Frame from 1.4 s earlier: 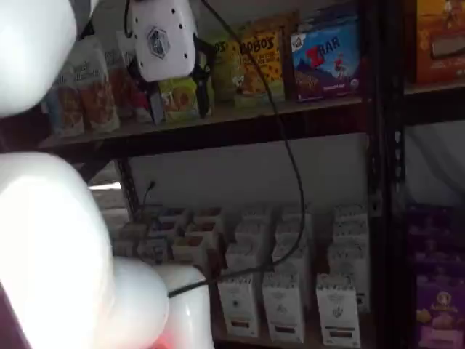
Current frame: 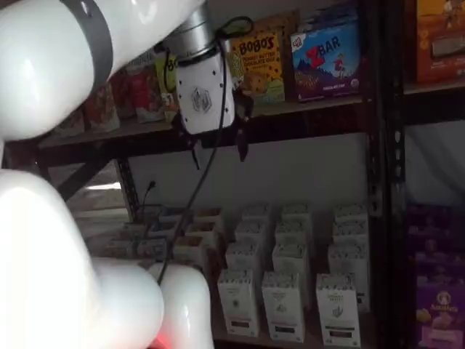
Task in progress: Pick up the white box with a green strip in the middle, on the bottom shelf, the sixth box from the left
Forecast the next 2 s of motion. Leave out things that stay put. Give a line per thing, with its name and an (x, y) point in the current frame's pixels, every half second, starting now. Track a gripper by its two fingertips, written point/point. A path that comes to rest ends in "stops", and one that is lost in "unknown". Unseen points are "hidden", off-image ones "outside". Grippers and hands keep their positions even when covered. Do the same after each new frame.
gripper: (203, 160)/(243, 153) (226, 204)/(264, 199) (244, 245)/(280, 242) (260, 281)/(295, 279) (267, 287)/(301, 286)

